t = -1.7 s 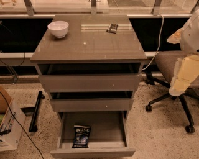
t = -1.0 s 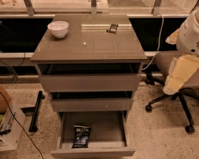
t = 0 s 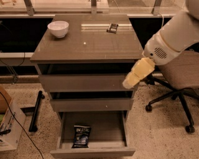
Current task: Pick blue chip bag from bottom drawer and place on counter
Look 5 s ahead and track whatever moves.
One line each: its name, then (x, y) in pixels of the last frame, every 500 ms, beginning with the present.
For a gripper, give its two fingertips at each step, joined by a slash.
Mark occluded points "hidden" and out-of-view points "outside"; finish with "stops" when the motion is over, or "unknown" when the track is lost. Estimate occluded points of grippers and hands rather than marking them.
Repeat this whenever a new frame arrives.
robot gripper: (126, 86)/(143, 54) (110, 87)/(132, 62) (102, 89)/(126, 69) (97, 92)/(121, 76) (91, 96)/(116, 85) (86, 101)/(111, 94) (83, 107)/(108, 104) (82, 111)/(108, 112) (82, 112)/(108, 113) (79, 116)/(103, 122) (77, 121)/(99, 128)

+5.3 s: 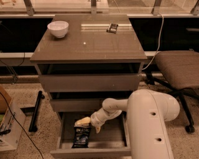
blue chip bag: (81, 137) (81, 137) (81, 137) (81, 137) (81, 137) (81, 137) (81, 137) (78, 137) (77, 137) (79, 136) (81, 136)
robot gripper: (76, 124)/(98, 133) (73, 125)/(95, 133) (72, 126)/(93, 134) (72, 126)/(92, 135) (72, 127)/(92, 137) (73, 128)/(92, 139) (74, 131)/(90, 140) (78, 134)/(86, 139) (80, 136)/(85, 139) (81, 135)/(85, 138) (83, 135)/(87, 137)

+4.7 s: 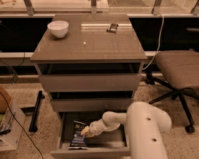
blue chip bag: (79, 136) (82, 136) (84, 128) (87, 116) (85, 98) (83, 85) (84, 81) (83, 69) (86, 54) (91, 41) (95, 31)
robot gripper: (81, 134)/(85, 137) (84, 136)/(87, 138) (86, 128)/(90, 130) (88, 115)/(93, 117) (86, 97)/(92, 99) (84, 84)/(91, 86) (85, 80)/(92, 82) (85, 68)/(92, 71) (88, 51)/(96, 54) (93, 37)/(101, 39) (97, 25)/(104, 28)

